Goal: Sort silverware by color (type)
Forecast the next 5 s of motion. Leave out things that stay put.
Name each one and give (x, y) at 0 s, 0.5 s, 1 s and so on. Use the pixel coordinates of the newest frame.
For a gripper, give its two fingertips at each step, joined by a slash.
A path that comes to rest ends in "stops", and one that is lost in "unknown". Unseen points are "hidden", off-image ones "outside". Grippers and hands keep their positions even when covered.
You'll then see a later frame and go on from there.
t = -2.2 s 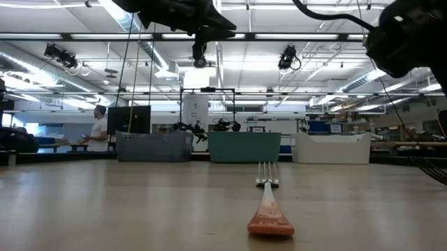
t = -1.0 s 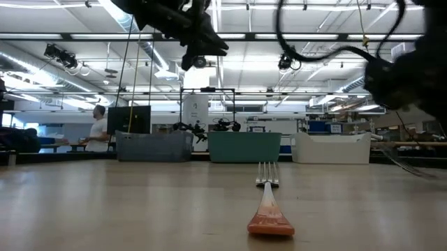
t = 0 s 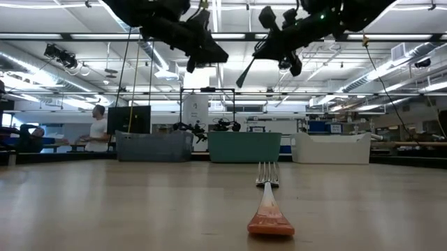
blue-handled fork: (250, 65) (237, 77) (227, 71) hidden hidden hidden hidden hidden hidden hidden hidden
robot's left gripper: (227, 61)/(228, 58) (234, 80)/(236, 77) (235, 80)/(235, 80) (181, 103)/(181, 103) (160, 130)/(160, 130) (155, 129)/(156, 129) (190, 112)/(190, 110) (206, 95)/(206, 91) (216, 78)/(217, 73) stops
robot's right gripper: (254, 55)/(254, 56) (241, 71)/(241, 72) (231, 65)/(231, 66) (225, 59)/(228, 65) (223, 57)/(226, 64) (237, 27)/(239, 34) (336, 58)/(341, 64) outside outside outside outside

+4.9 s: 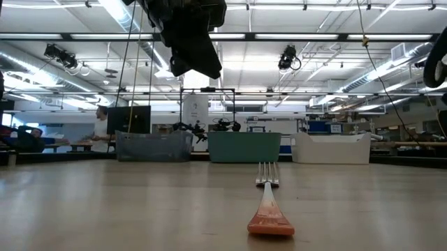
grey-green-handled fork: hidden hidden (308, 74) (255, 54) (234, 60) (225, 58) (226, 61) (228, 84) (235, 119) hidden hidden
robot's left gripper: (216, 77)/(218, 71) (226, 85)/(228, 81) (246, 55)/(247, 50) (237, 59)/(238, 54) (232, 65)/(233, 60) (233, 64)/(233, 63) (231, 68)/(231, 67) (236, 89)/(236, 88) (244, 123)/(245, 122) (222, 105)/(223, 103) (204, 80)/(205, 76)
robot's right gripper: outside outside (292, 66)/(292, 67) (262, 53)/(262, 53) (238, 49)/(238, 49) (229, 50)/(229, 50) (235, 47)/(238, 53) (254, 37)/(258, 44) (261, 52)/(265, 58) (261, 55)/(265, 62) (308, 68)/(313, 76)

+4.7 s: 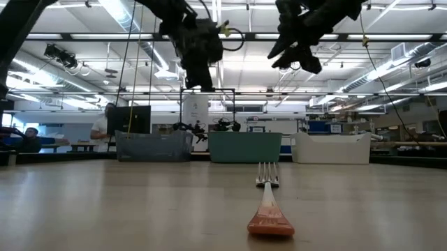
orange-handled fork: (269, 201) (269, 201) (269, 201) (269, 201) (269, 201) (281, 202) (322, 208) (324, 207) (326, 207) (354, 208) (332, 202)
robot's left gripper: (210, 90)/(210, 87) (213, 78)/(215, 75) (225, 74)/(230, 71) (248, 121)/(262, 113) (234, 165)/(253, 159) (260, 185)/(281, 179) (250, 215)/(270, 214) (251, 219)/(273, 216) (264, 203)/(286, 198) (284, 190)/(307, 183) (284, 188)/(304, 183)
robot's right gripper: (268, 58)/(272, 66) (338, 73)/(342, 80) (369, 74)/(374, 81) (426, 70)/(431, 74) outside outside outside outside outside outside outside

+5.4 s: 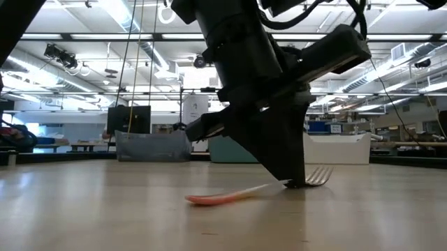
orange-handled fork: (261, 188) (263, 146) (264, 104) (267, 73) (269, 57) (272, 42) (270, 42) (267, 42) (305, 88) (337, 116) hidden
robot's left gripper: (266, 214)/(273, 213) (259, 212)/(261, 212) (281, 124)/(281, 124) (282, 51)/(282, 50) (289, 31)/(289, 31) (278, 36)/(278, 36) (277, 35)/(277, 35) (273, 38)/(273, 37) (250, 52)/(252, 49) (222, 44)/(223, 42) (185, 35)/(186, 33)
robot's right gripper: outside outside (423, 4)/(429, 18) outside/(371, 12) (319, 23)/(326, 29) (290, 18)/(296, 24) (282, 29)/(288, 34) (279, 36)/(279, 36) (309, 68)/(309, 68) (325, 106)/(325, 106) (323, 120)/(325, 118)

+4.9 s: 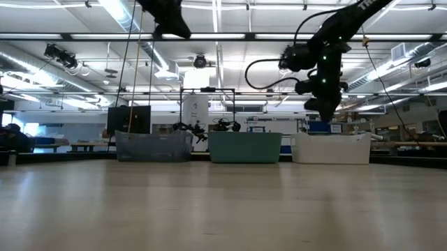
robot's left gripper: (191, 38)/(193, 36) (160, 30)/(161, 27) (125, 28)/(125, 25) (126, 68)/(126, 67) (126, 89)/(125, 88) (125, 92)/(125, 92) (125, 91)/(125, 90) (122, 72)/(122, 72) (121, 68)/(121, 68) stops
robot's right gripper: (326, 124)/(328, 122) (305, 68)/(308, 69) (309, 52)/(311, 55) (314, 74)/(314, 77) (320, 90)/(320, 93) (325, 99)/(324, 102) (327, 83)/(326, 86) (341, 38)/(339, 42) (350, 23)/(347, 28) stops

